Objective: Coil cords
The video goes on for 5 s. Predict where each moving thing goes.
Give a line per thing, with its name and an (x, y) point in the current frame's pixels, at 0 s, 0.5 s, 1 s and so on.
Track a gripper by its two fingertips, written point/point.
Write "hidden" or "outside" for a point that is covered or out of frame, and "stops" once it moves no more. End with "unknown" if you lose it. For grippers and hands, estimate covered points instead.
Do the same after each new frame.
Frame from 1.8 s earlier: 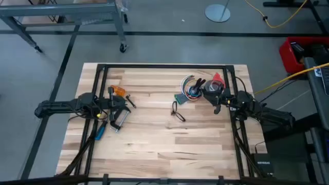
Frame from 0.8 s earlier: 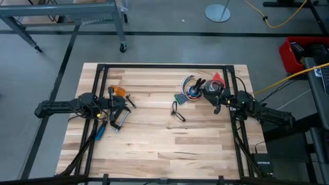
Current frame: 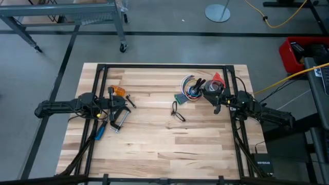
robot's left gripper: (128, 102)/(128, 104) (128, 102)/(128, 104) (127, 101)/(128, 104) (125, 99)/(125, 101) (126, 94)/(126, 95) (116, 92)/(116, 92) (118, 106)/(119, 106) (119, 106)/(121, 107) (122, 103)/(125, 106) (123, 103)/(126, 106) (118, 96)/(121, 100)

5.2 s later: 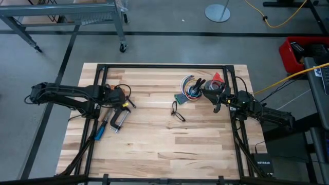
robot's left gripper: (117, 96)/(120, 100) (118, 102)/(120, 106) (117, 102)/(119, 106) (118, 101)/(120, 106) (119, 102)/(121, 106) (121, 100)/(123, 105) (119, 97)/(122, 102) (121, 97)/(125, 103) (116, 98)/(121, 103) (118, 99)/(121, 104) (124, 101)/(124, 101)

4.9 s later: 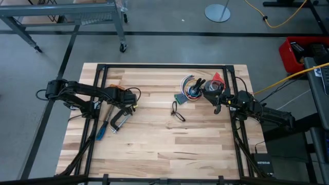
spool of green wire: hidden hidden hidden hidden hidden hidden hidden hidden (176, 76) (187, 76) (192, 77)
robot's left gripper: (124, 101)/(124, 101) (123, 100)/(124, 101) (120, 98)/(124, 103) (121, 98)/(125, 103) (123, 100)/(124, 102) (128, 98)/(129, 99) (140, 90)/(141, 91) (160, 80)/(161, 81) (175, 77)/(176, 78) (188, 77)/(189, 78) (192, 79)/(193, 80)

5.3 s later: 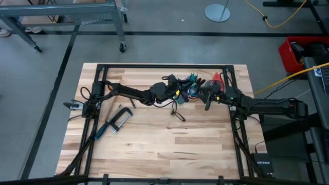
spool of green wire: (193, 79) (193, 80) (192, 80) (193, 84) (194, 89) (193, 90) (190, 87) (188, 86) (179, 80) (172, 76) (180, 90)
robot's left gripper: (193, 80)/(194, 81) (193, 81)/(194, 82) (191, 80)/(192, 81) (188, 88)/(188, 89) (189, 101)/(189, 103) (193, 99)/(194, 100) (190, 87)/(191, 88) (189, 90)/(189, 92) (178, 77)/(179, 79) (170, 74)/(171, 75) (181, 92)/(181, 93)
robot's right gripper: (194, 94)/(196, 89) (191, 94)/(192, 90) (191, 96)/(191, 96) (192, 94)/(192, 94) (196, 84)/(196, 84) (196, 91)/(196, 91) (193, 99)/(193, 98) (193, 96)/(193, 96) (192, 100)/(193, 98) (192, 98)/(193, 94) (192, 94)/(193, 89)

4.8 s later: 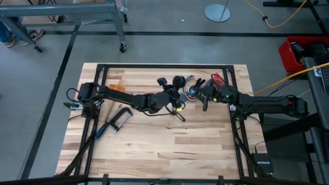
spool of green wire: (178, 82) (184, 101) (185, 103) (188, 104) (190, 104) (191, 104) (191, 104) (191, 103) (190, 96) stops
robot's left gripper: (179, 83)/(180, 84) (183, 102)/(183, 103) (185, 103)/(185, 104) (187, 103)/(187, 105) (188, 102)/(188, 104) (189, 102)/(189, 103) (189, 101)/(189, 103) (189, 100)/(189, 104) (184, 87)/(186, 93) (177, 89)/(179, 95) (176, 91)/(177, 95)
robot's right gripper: (192, 95)/(194, 90) (192, 98)/(192, 93) (193, 105)/(192, 99) (193, 107)/(192, 101) (194, 108)/(193, 102) (194, 109)/(193, 103) (190, 108)/(189, 104) (190, 107)/(190, 106) (188, 100)/(188, 100) stops

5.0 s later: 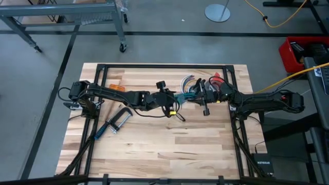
spool of green wire: (189, 96) (189, 98) (189, 100) (189, 101) (191, 100) (192, 104) (190, 90) (191, 94) (192, 104) (193, 95) (191, 86)
robot's left gripper: (176, 91)/(177, 95) (181, 94)/(181, 95) (183, 91)/(183, 91) (173, 99)/(173, 99) (172, 107)/(172, 107) (180, 88)/(180, 88) (164, 95)/(164, 95) (172, 101)/(172, 101) (172, 78)/(172, 78) (156, 89)/(156, 89) (155, 99)/(155, 99)
robot's right gripper: (188, 100)/(188, 100) (188, 104)/(188, 104) (191, 109)/(191, 109) (188, 101)/(188, 101) (192, 103)/(192, 103) (194, 109)/(194, 109) (188, 93)/(188, 93) (195, 100)/(195, 100) (194, 110)/(194, 110) (189, 93)/(189, 93) (193, 91)/(193, 91)

